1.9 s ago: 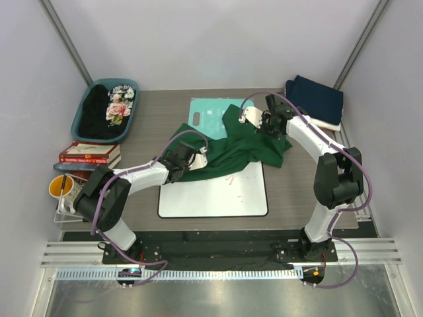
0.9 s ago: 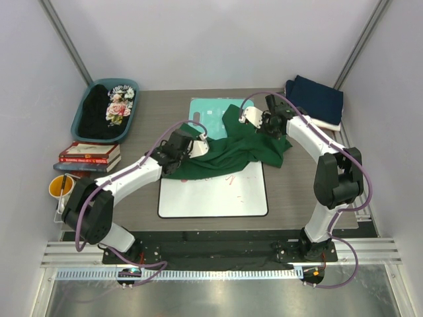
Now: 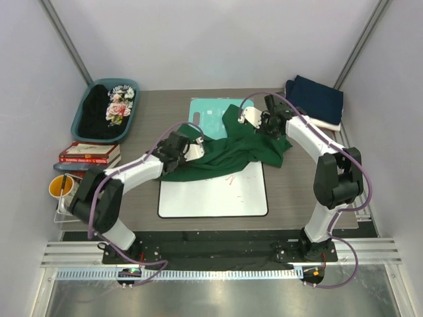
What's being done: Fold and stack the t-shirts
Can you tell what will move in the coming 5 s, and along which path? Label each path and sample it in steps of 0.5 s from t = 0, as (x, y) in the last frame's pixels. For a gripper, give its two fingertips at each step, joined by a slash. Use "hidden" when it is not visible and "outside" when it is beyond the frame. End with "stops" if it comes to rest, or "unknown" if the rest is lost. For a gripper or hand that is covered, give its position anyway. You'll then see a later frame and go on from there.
dark green t-shirt: (226, 148) (223, 145) (223, 145) (223, 145) (223, 145) (223, 145) (223, 145) (222, 139) (223, 136) (219, 147) (215, 152)
robot's left gripper: (161, 146)/(168, 162) (164, 112)/(172, 129) (172, 138)/(175, 151) (174, 118)/(173, 133) (173, 129)/(169, 142) (174, 133)/(169, 144) (171, 141)/(171, 141) (161, 116)/(161, 116) (150, 123)/(150, 123) (153, 186)/(152, 188) (161, 188)/(156, 200)
robot's right gripper: (271, 134)/(271, 134) (272, 135)/(272, 135) (271, 134)/(271, 134) (270, 134)/(270, 134) (270, 133)/(270, 133) (268, 132)/(268, 132) (268, 132)/(268, 132) (270, 125)/(270, 125) (286, 98)/(286, 98) (285, 134)/(285, 134) (282, 139)/(282, 139)

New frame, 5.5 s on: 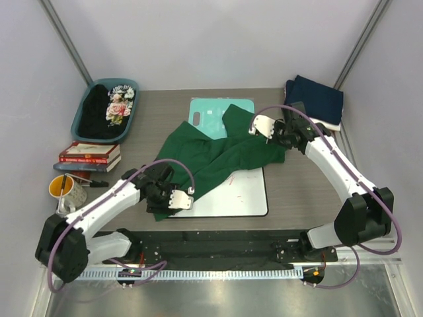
dark green t-shirt: (211, 157) (210, 157) (209, 157) (209, 157) (209, 157) (211, 156) (229, 140) (250, 99) (225, 114) (223, 81) (229, 29)
robot's left gripper: (162, 197)/(160, 211) (161, 199)/(161, 216) (159, 199)/(160, 217) (158, 205)/(159, 223) (160, 208)/(160, 221) (163, 206)/(163, 206) (158, 129)/(158, 129) (130, 52)/(130, 52) (108, 25)/(108, 25) (142, 51)/(142, 51) outside
robot's right gripper: (282, 139)/(282, 139) (280, 139)/(280, 139) (279, 138)/(279, 138) (279, 137)/(279, 137) (280, 136)/(280, 136) (280, 135)/(280, 135) (293, 99)/(293, 99) (351, 54)/(351, 54) (384, 23)/(384, 23) (315, 30)/(315, 30) outside

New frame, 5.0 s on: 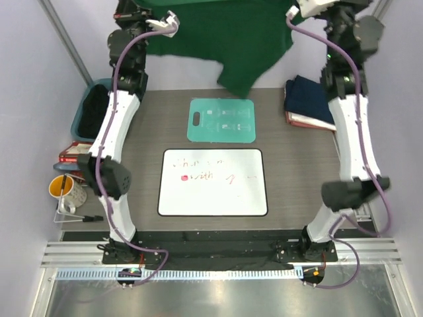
dark green t-shirt: (229, 28) (210, 92) (221, 155) (221, 154) (219, 148) stops
robot's left gripper: outside (146, 126)/(146, 126) (150, 169)/(150, 169) (145, 184)/(145, 184) (144, 173)/(144, 173) (143, 166)/(143, 166) (136, 147)/(137, 161) (134, 141)/(136, 151) (138, 143)/(139, 153) (139, 141)/(140, 151) (139, 138)/(141, 149)
robot's right gripper: outside (301, 112)/(301, 112) (299, 186)/(299, 186) (301, 172)/(301, 172) (296, 149)/(296, 149) (293, 141)/(293, 141) (294, 139)/(298, 127) (283, 145)/(286, 133) (255, 159)/(257, 149) (250, 167)/(251, 157) (250, 163)/(250, 161)

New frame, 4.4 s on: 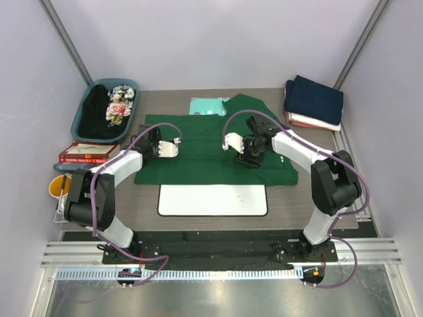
robot's left gripper: (139, 141)/(140, 151) (139, 138)/(140, 149) (141, 137)/(142, 147) (141, 137)/(142, 147) (140, 144)/(140, 144) (152, 152)/(152, 152) (156, 163)/(156, 163) (150, 160)/(150, 160) (149, 151)/(149, 151) (146, 151)/(146, 151) (141, 146)/(141, 147)
robot's right gripper: (250, 166)/(251, 156) (249, 165)/(250, 161) (248, 149)/(249, 147) (244, 135)/(247, 123) (253, 149)/(253, 149) (254, 152)/(254, 152) (253, 151)/(253, 151) (253, 151)/(253, 151) (254, 157)/(254, 157) stops

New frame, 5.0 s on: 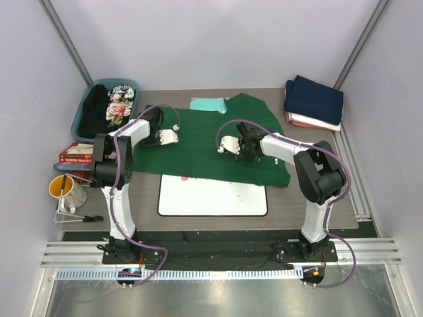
dark green t-shirt: (214, 142) (214, 142) (214, 141) (214, 141) (213, 145) (213, 158) (213, 167) stops
robot's left gripper: (141, 146)/(141, 147) (144, 146)/(145, 154) (147, 169)/(145, 179) (148, 165)/(146, 174) (149, 179)/(149, 179) (144, 198)/(144, 198) (151, 190)/(144, 204) (148, 128)/(150, 146) (140, 121)/(142, 138) (141, 128)/(142, 143) (140, 132)/(141, 144)
robot's right gripper: (254, 155)/(254, 155) (257, 158)/(260, 139) (276, 202)/(271, 181) (277, 189)/(273, 170) (274, 184)/(274, 182) (279, 193)/(279, 191) (288, 209)/(281, 192) (263, 131)/(274, 120) (255, 112)/(266, 106) (247, 116)/(254, 112) (249, 115)/(250, 115)

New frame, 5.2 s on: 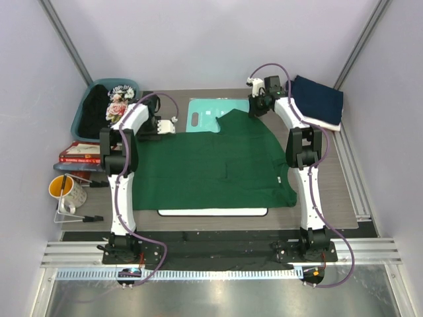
dark green t-shirt: (212, 166) (212, 166) (211, 166) (211, 166) (211, 166) (211, 166) (211, 164) (211, 164) (210, 168) (208, 172) (208, 177)
robot's left gripper: (140, 131)/(141, 142) (142, 136)/(142, 136) (143, 125)/(143, 125) (143, 118)/(145, 129) (142, 120)/(142, 129) (142, 129)/(142, 139) (142, 136)/(142, 136) (142, 137)/(142, 137) (138, 133)/(138, 133) (132, 147)/(132, 147) (129, 147)/(129, 147)
robot's right gripper: (249, 115)/(250, 115) (249, 115)/(249, 115) (248, 116)/(249, 116) (246, 116)/(247, 116) (246, 117)/(247, 116) (243, 116)/(244, 116) (244, 115)/(244, 115) (243, 114)/(243, 114) (248, 116)/(248, 115) (257, 139)/(257, 138) (267, 156)/(267, 156)

